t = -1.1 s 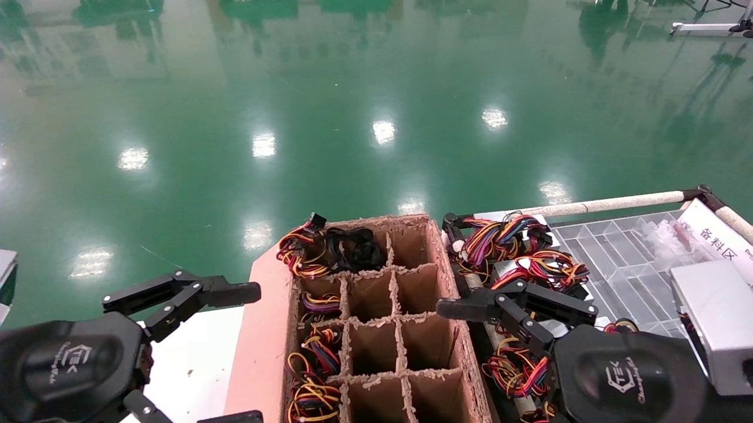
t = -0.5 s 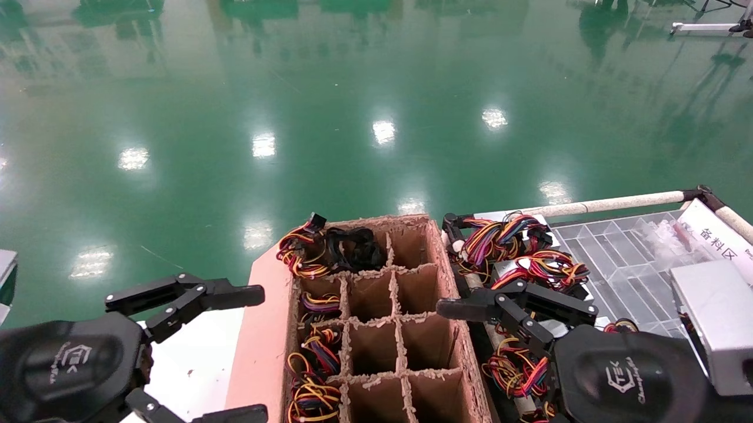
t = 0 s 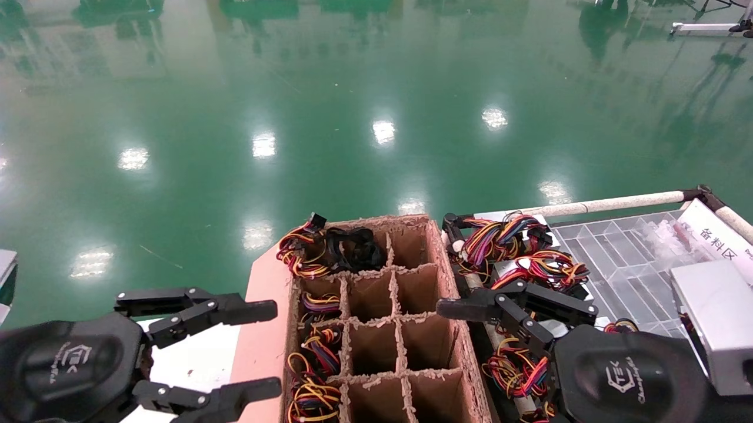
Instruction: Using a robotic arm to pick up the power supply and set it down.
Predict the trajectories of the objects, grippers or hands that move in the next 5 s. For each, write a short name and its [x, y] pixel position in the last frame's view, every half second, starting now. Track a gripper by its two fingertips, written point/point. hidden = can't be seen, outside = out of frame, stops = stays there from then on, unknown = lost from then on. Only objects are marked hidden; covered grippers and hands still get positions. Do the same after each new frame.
grey power supply with colored cables: [314, 399] [314, 399] [314, 399] [314, 399] [314, 399] [314, 399] [314, 400] [313, 400] [311, 383] [305, 338] [399, 256]
left gripper: [275, 309]/[280, 387] [279, 327]/[281, 366] [281, 341]/[282, 350] [281, 341]/[282, 350] [280, 330]/[282, 362] [278, 311]/[282, 381] [270, 304]/[274, 396] [263, 296]/[266, 411] [259, 291]/[261, 419] stops
right gripper: [438, 308]/[435, 422] [434, 305]/[425, 422] [420, 305]/[406, 422] [368, 318]/[352, 414] [334, 339]/[328, 416] [313, 364]/[322, 422] [315, 376]/[320, 416] [317, 389]/[317, 409] [311, 363]/[308, 372] [294, 280]/[291, 290] [393, 187]/[391, 202]

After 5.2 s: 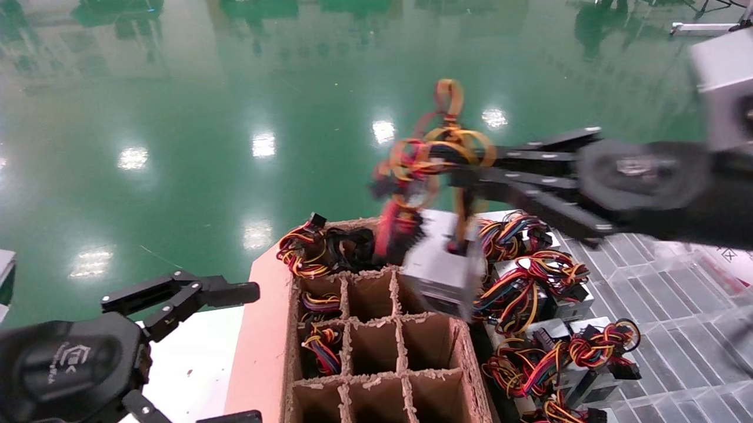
grey power supply with colored cables: [437, 223] [581, 232] [707, 286] [742, 361] [726, 395] [688, 391] [658, 388] [666, 392] [680, 395] [672, 395] [651, 395]
right gripper: [433, 150]/[431, 167] [590, 144]/[591, 165] outside outside outside outside [658, 372]/[655, 382] [669, 382]/[665, 391] [680, 385]/[677, 395] [673, 387]/[669, 397] [697, 368]/[692, 408]

